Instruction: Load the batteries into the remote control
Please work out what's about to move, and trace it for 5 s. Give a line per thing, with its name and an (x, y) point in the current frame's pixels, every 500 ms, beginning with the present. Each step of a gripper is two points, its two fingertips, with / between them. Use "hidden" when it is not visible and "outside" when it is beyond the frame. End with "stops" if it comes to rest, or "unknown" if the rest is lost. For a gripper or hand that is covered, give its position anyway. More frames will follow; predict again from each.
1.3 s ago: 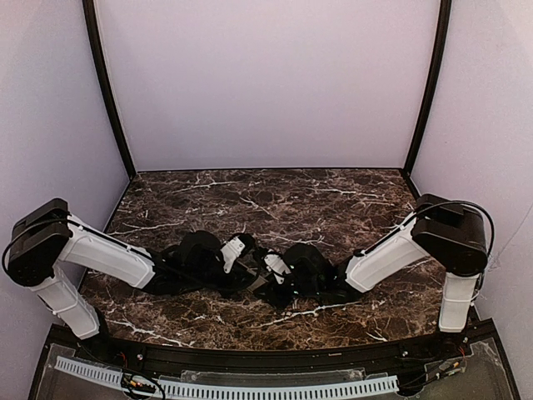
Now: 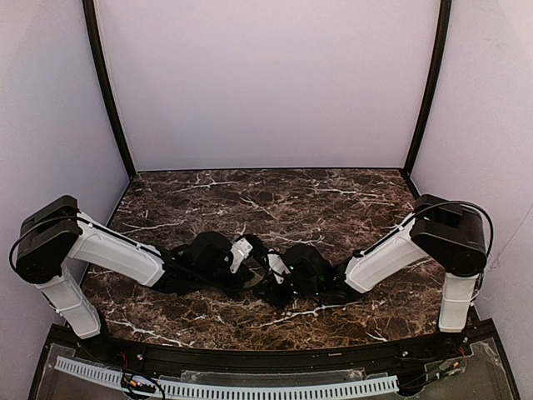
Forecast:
robot's left gripper: (248, 270)/(253, 275) (247, 269)/(253, 275) (247, 274)/(253, 281) (238, 275)/(243, 281) (243, 270)/(248, 276) (246, 272)/(250, 277) (247, 272)/(249, 275) (247, 274)/(248, 275) (244, 273)/(246, 275) (236, 267)/(239, 270) (222, 229)/(236, 239)

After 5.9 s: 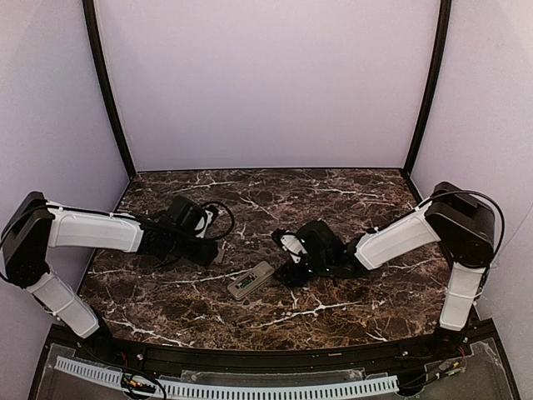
grey battery cover: (219, 254) (219, 254) hidden hidden (238, 270) (244, 277) (246, 279) (246, 280) (246, 280) hidden (244, 281)
robot's left gripper: (200, 246)/(216, 253) (206, 257)/(221, 264) (215, 255)/(224, 259) (213, 251)/(220, 255) (230, 272)/(236, 278) (236, 275)/(242, 281) (239, 278)/(244, 285) (240, 278)/(245, 284) (239, 276)/(245, 283) (238, 275)/(248, 287) (237, 267)/(246, 275)
robot's right gripper: (275, 276)/(293, 259) (287, 277)/(306, 260) (295, 251)/(321, 234) (295, 251)/(319, 237) (297, 249)/(319, 238) (298, 249)/(319, 240) (298, 252)/(319, 242) stops

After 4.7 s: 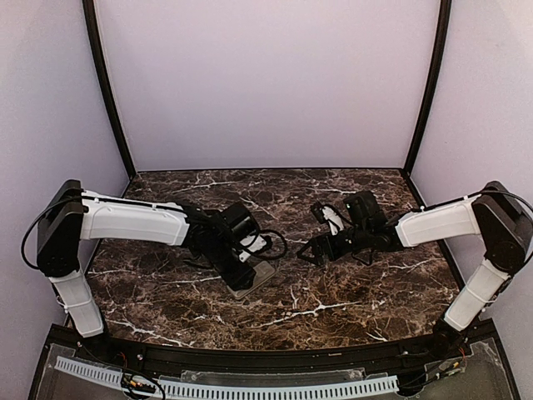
white and grey remote control: (251, 280) (251, 280) (251, 280) (251, 280) (251, 280) (251, 280) (251, 280) (251, 280) (252, 279) (269, 261) (277, 180)
grey battery cover: hidden (244, 281) (244, 281) (245, 281) (245, 282) (245, 282) (245, 283) hidden hidden (264, 262) (272, 186)
robot's left gripper: (239, 274)/(250, 286) (231, 269)/(238, 276) (233, 273)/(238, 278) (236, 281)/(240, 284) (237, 282)/(240, 286) (237, 279)/(242, 284) (241, 257)/(255, 271) (232, 279)/(245, 294) (235, 283)/(246, 295) (248, 270)/(259, 281) (265, 195)/(271, 206)
robot's right gripper: (299, 254)/(319, 245) (298, 254)/(318, 245) (297, 255)/(317, 247) (297, 256)/(317, 247) (297, 256)/(317, 248) (297, 257)/(317, 248) (300, 249)/(321, 240) (313, 222)/(335, 213) (319, 219)/(340, 211) (315, 210)/(332, 198) (323, 184)/(323, 162)

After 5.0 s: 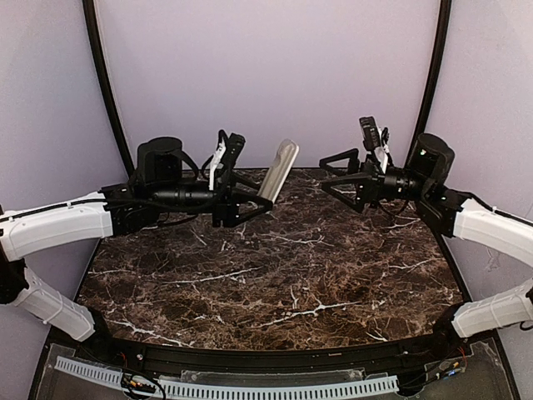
white and grey remote control: (277, 173) (274, 170) (273, 168) (272, 169) (271, 170) (279, 187) (295, 237) (298, 244) stops
robot's left gripper: (266, 193)/(271, 205) (268, 192)/(269, 204) (269, 189)/(269, 202) (268, 191)/(269, 203) (266, 191)/(270, 203) (237, 186)/(251, 202) (214, 201)/(237, 210) (213, 210)/(238, 219) (215, 215)/(240, 225) (215, 216)/(240, 225) (215, 203)/(241, 208)
robot's right gripper: (323, 185)/(321, 163) (311, 181)/(291, 158) (288, 174)/(274, 154) (276, 169)/(266, 155) (271, 167)/(264, 159) (270, 173)/(274, 168) (283, 235)/(295, 228) (288, 246)/(299, 237) (286, 247)/(297, 239) (278, 251)/(295, 239) (298, 197)/(321, 188)

